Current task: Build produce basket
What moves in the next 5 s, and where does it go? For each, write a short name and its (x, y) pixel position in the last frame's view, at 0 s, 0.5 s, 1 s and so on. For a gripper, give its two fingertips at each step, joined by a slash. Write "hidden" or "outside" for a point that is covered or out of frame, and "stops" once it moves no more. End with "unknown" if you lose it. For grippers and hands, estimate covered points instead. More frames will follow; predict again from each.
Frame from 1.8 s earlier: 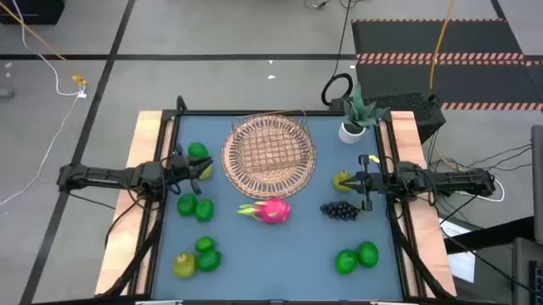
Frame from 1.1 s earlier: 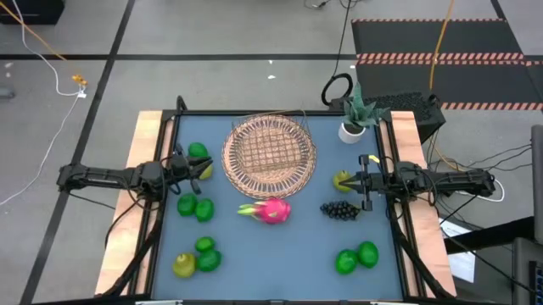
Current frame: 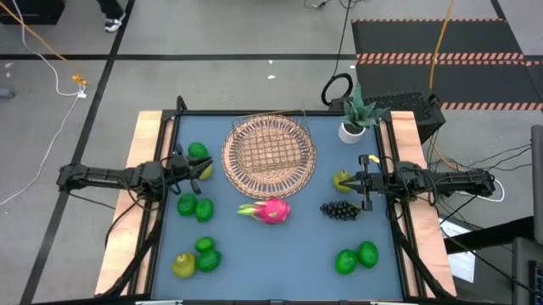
robot's left gripper: (212, 158)/(213, 161) (212, 158)/(213, 161) (212, 158)/(213, 161) (212, 158)/(213, 161) (211, 157)/(213, 160) (211, 155)/(212, 158) (202, 143)/(203, 146) (202, 139)/(207, 150) (208, 141)/(216, 150) (198, 149)/(210, 154) (187, 157)/(199, 161)
robot's right gripper: (339, 185)/(339, 185) (339, 185)/(339, 185) (339, 185)/(339, 185) (346, 175)/(346, 175) (350, 153)/(350, 153) (346, 155)/(348, 149) (377, 121)/(384, 118) (365, 124)/(370, 118) (355, 120)/(358, 115) (361, 118)/(365, 112) (359, 118)/(363, 113)

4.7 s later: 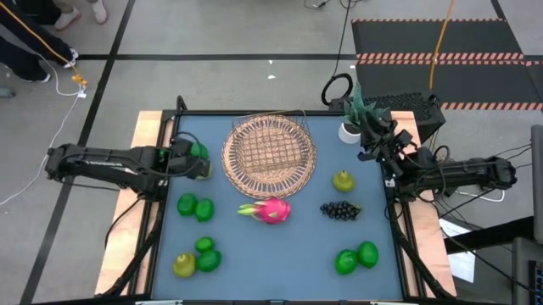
yellow-green pear: (203, 169) (202, 169) (202, 169) (202, 168) (202, 168) (202, 168) (205, 169) (212, 172) (221, 159) (237, 135) (249, 136)
robot's left gripper: (192, 154)/(204, 158) (187, 158)/(198, 161) (191, 159)/(194, 160) (192, 161)/(193, 161) (190, 160)/(196, 163) (191, 160)/(195, 162) (199, 161)/(199, 161) (206, 163)/(206, 163) (217, 154)/(217, 154) (226, 124)/(226, 124) (248, 130)/(248, 130)

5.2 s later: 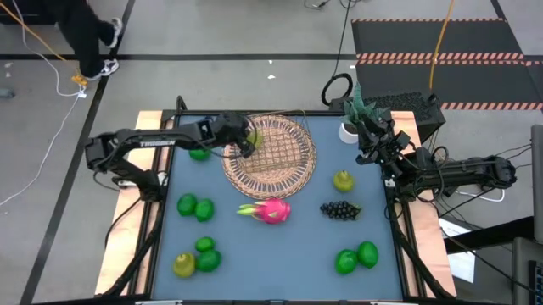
green lime: (199, 152) (199, 152) (199, 152) (199, 152) (198, 152) (196, 152) (192, 156) (187, 161) (183, 164) (180, 162) (197, 153)
robot's left gripper: (250, 132)/(250, 132) (247, 127)/(251, 131) (219, 106)/(229, 114) (196, 127)/(213, 133) (197, 136)/(209, 147) (192, 144)/(202, 157) (184, 146)/(199, 153) (190, 154)/(200, 166) (181, 153)/(188, 169) (177, 153)/(182, 169) (184, 146)/(192, 158)

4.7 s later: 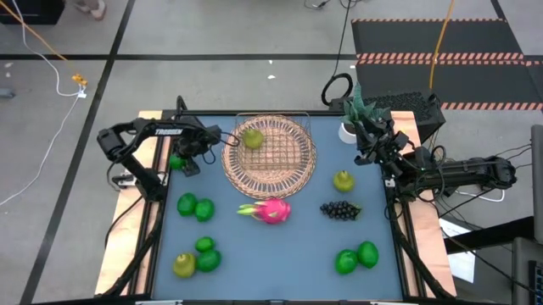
green lime: (179, 161) (209, 148) (238, 136) (263, 127) (267, 136) (271, 145) (271, 151) stops
robot's left gripper: (177, 154)/(182, 168) (192, 135)/(201, 147) (244, 116)/(252, 128) (261, 125)/(268, 137) (263, 136)/(269, 151) (258, 135)/(265, 153) (249, 134)/(261, 151) (244, 176)/(251, 199) (207, 190)/(220, 208) (200, 196)/(214, 210) (201, 200)/(215, 213)

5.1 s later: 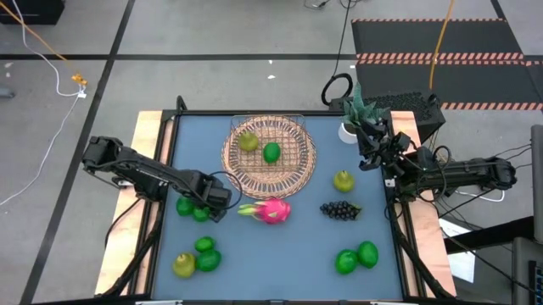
green lime: (201, 211) (217, 186) (233, 160) (252, 142) (274, 134) (273, 138) (273, 142) stops
robot's left gripper: (202, 201)/(214, 213) (214, 197)/(223, 206) (222, 170)/(230, 182) (253, 116)/(261, 129) (276, 127)/(282, 139) (275, 130)/(283, 145) (273, 127)/(280, 146) (279, 186)/(274, 209) (278, 204)/(274, 225) (279, 199)/(277, 220) (288, 206)/(286, 226)

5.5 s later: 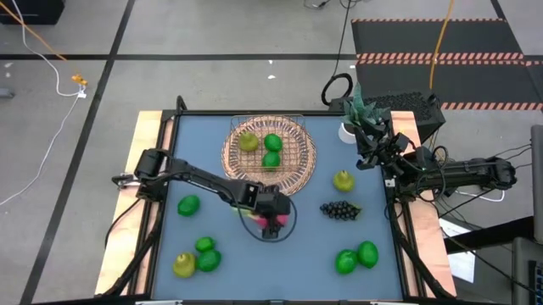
pink dragon fruit: (265, 214) (270, 214) (271, 198) (261, 152) (254, 138) (247, 150) stops
robot's left gripper: (285, 210)/(284, 225) (291, 209)/(292, 222) (293, 190)/(295, 205) (276, 131)/(282, 145) (272, 126)/(278, 138) (262, 140)/(267, 154) (269, 133)/(278, 151) (264, 124)/(274, 146) (225, 166)/(232, 189) (190, 181)/(201, 201) (186, 190)/(195, 210)

